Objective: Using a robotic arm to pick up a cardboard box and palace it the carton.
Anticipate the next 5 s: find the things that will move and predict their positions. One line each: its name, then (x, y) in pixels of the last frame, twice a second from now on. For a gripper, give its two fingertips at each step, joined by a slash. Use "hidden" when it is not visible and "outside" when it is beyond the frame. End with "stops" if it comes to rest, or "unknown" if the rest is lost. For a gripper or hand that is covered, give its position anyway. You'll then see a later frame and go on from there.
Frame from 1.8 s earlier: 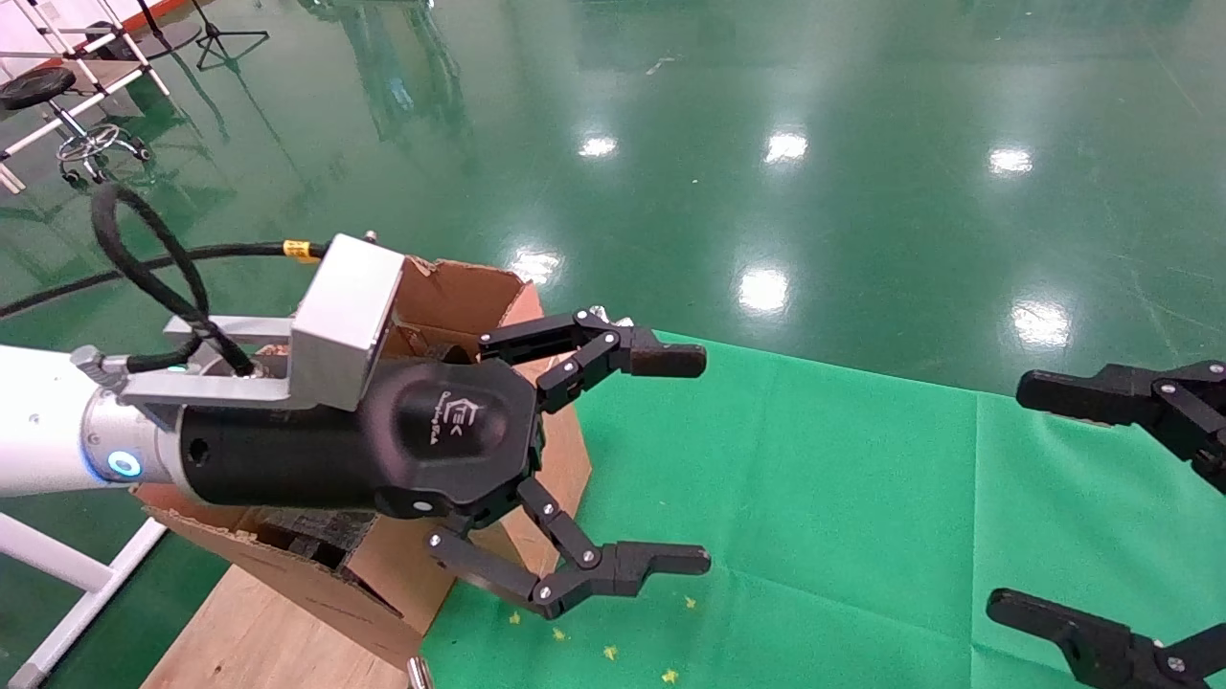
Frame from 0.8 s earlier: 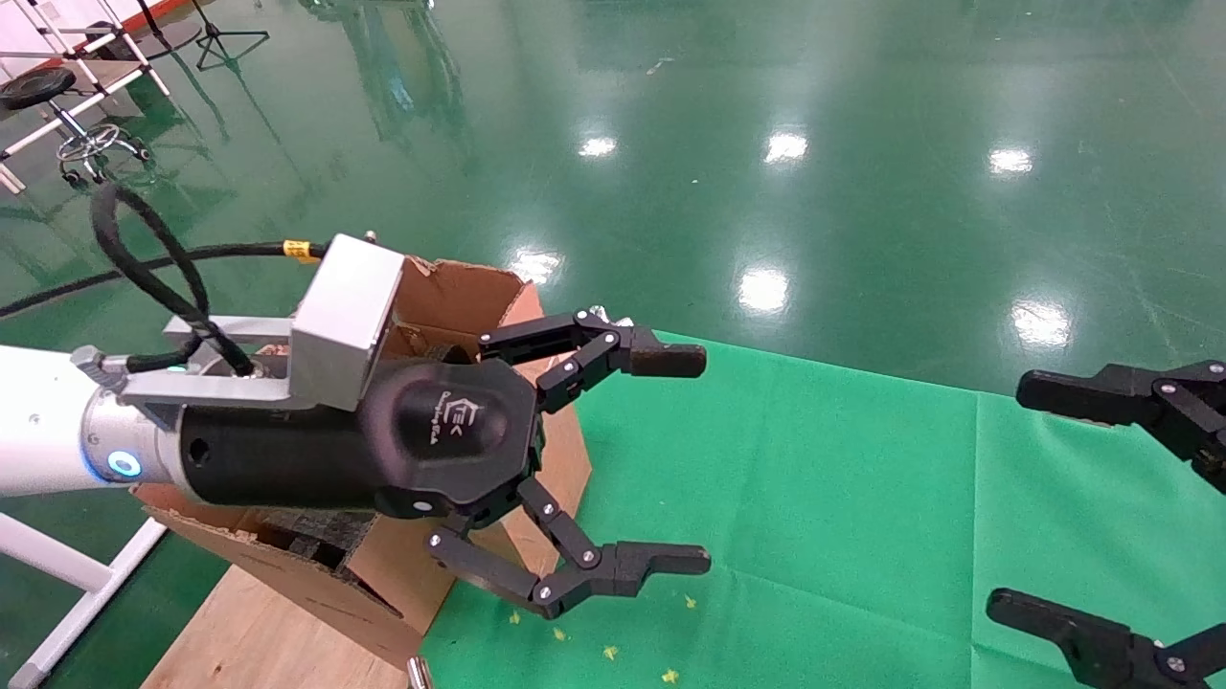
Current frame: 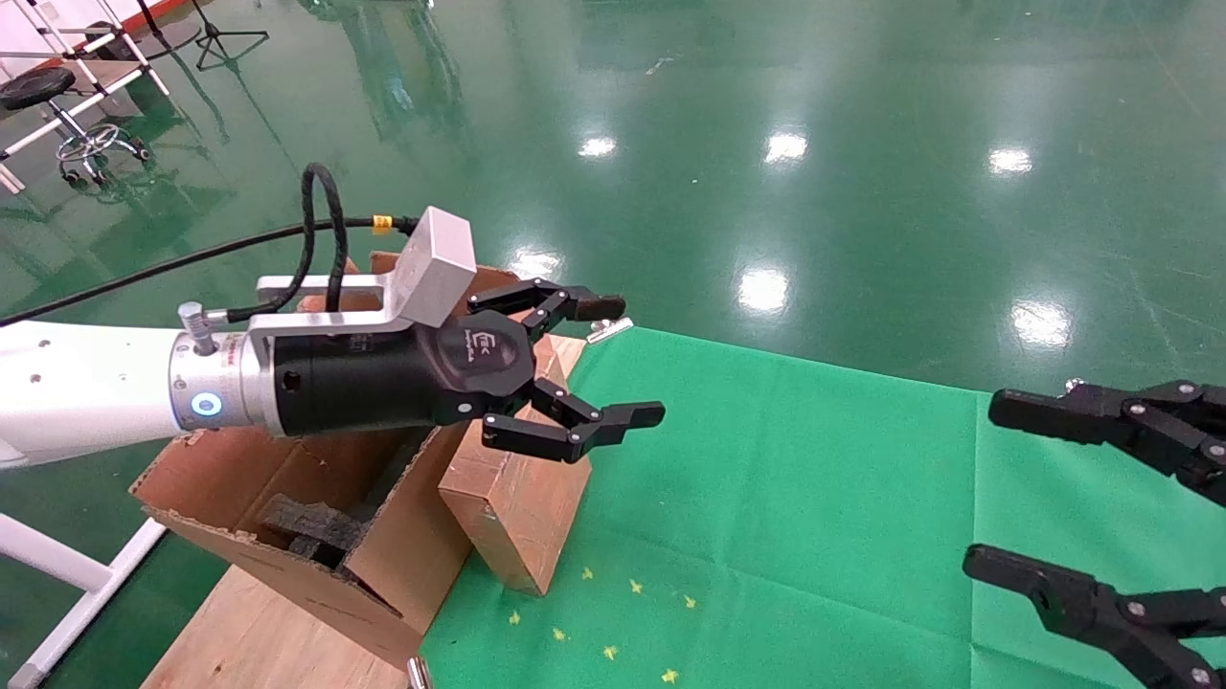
small brown cardboard box: (519, 473) (519, 473) (519, 473) (519, 473) (519, 473) (519, 473) (519, 473) (523, 477) (452, 294) (354, 246) (281, 363)
robot's left gripper: (655, 405)/(628, 314) (613, 351)/(579, 275) (573, 363)/(529, 314) (558, 412)/(503, 379) (561, 429)/(506, 396) (555, 438)/(501, 403) (555, 439)/(506, 406) (549, 426)/(516, 405) (500, 262)/(485, 255) (332, 187)/(320, 178) (284, 305)/(273, 297)
robot's right gripper: (1187, 642)/(1201, 463) (1157, 585)/(1166, 493) (1149, 546)/(1152, 522) (1149, 539)/(1150, 529) (1149, 539)/(1150, 529) (1149, 539)/(1151, 528) (1150, 558)/(1156, 512) (1168, 609)/(1180, 478) (1200, 658)/(1214, 456) (1212, 673)/(1224, 451) (1212, 673)/(1224, 451)

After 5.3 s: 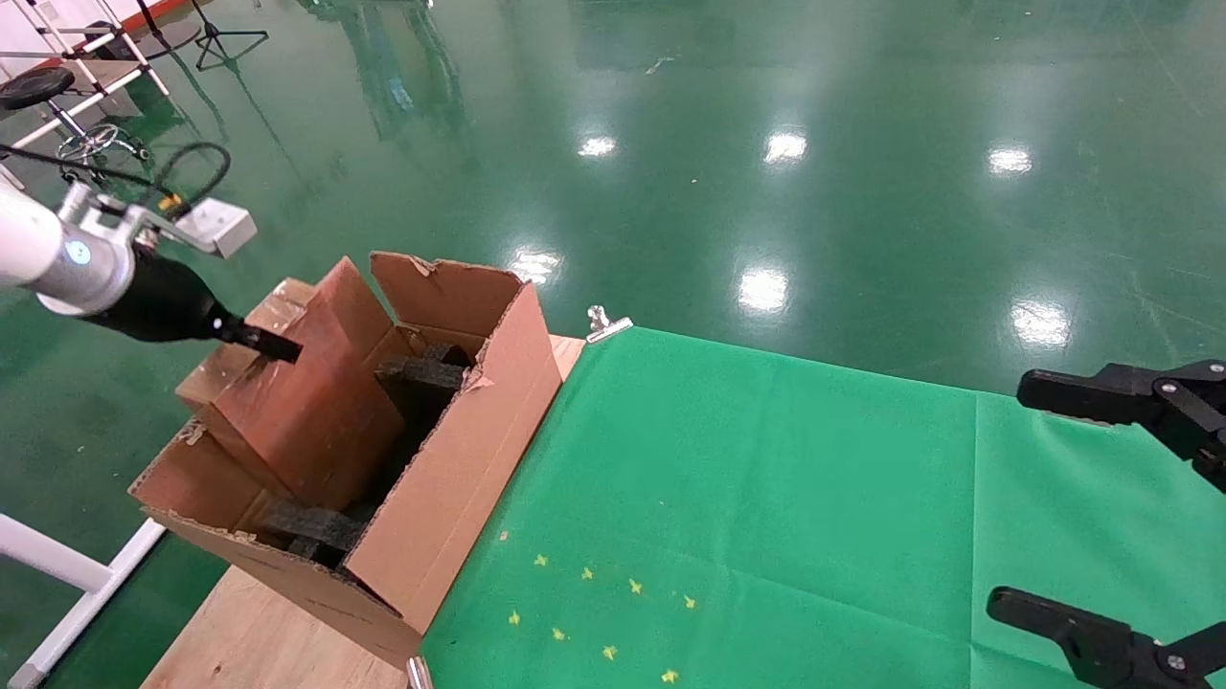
small brown cardboard box: (297, 398) (313, 424) (321, 437) (340, 448) (389, 498) (389, 498) (389, 498) (389, 498) (389, 498) (389, 498) hidden
robot's left gripper: (290, 334)/(278, 328) (304, 378)/(293, 372) (314, 396)/(302, 391) (313, 388)/(298, 381) (335, 371)/(303, 357) (378, 267)/(329, 247) (416, 252)/(365, 226) (514, 269)/(471, 233) (600, 310)/(566, 253) (670, 404)/(650, 302) (699, 561)/(701, 387)

